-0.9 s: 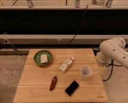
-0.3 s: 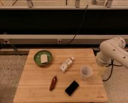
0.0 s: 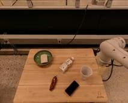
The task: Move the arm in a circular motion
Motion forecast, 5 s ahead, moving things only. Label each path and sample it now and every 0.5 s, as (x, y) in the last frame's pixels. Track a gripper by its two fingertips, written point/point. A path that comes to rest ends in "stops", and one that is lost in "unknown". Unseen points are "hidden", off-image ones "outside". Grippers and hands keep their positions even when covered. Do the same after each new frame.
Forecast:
robot's right gripper: (99, 75)/(95, 60) (99, 75)/(95, 60) (96, 70)/(92, 56) (93, 67)/(89, 54) (85, 65)/(81, 53) (80, 66)/(75, 53) (77, 69)/(71, 56) (76, 72)/(69, 59) (77, 74)/(69, 61) (79, 76)/(71, 63) (82, 79)/(74, 64)

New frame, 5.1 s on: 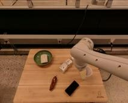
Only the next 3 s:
robot's right gripper: (83, 79)/(75, 65) (88, 81)/(81, 66) (96, 81)/(89, 65) (101, 80)/(95, 65) (102, 76)/(96, 62) (99, 70)/(93, 57) (92, 67)/(86, 55)

